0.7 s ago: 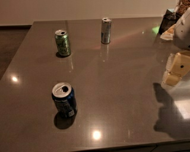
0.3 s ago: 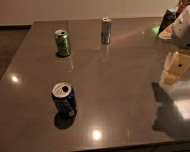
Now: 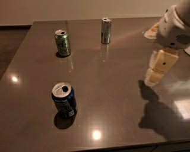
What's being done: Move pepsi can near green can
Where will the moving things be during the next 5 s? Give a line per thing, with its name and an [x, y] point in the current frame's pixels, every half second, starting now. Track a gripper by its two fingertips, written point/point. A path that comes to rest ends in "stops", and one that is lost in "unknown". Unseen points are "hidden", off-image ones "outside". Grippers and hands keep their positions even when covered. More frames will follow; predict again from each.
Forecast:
blue pepsi can: [65, 100] [65, 100] [65, 100] [65, 100] [65, 100] [65, 100] [65, 98] [68, 91] [76, 74] [80, 58] [75, 51]
robot gripper: [148, 84]/[145, 35] [128, 91]/[120, 43] [107, 99]/[96, 50] [90, 108]/[74, 58] [83, 117]/[63, 66] [73, 118]/[56, 71] [66, 110]/[55, 77] [66, 98]/[59, 76] [73, 79]/[70, 61] [75, 61]/[77, 45] [69, 53]/[72, 39]

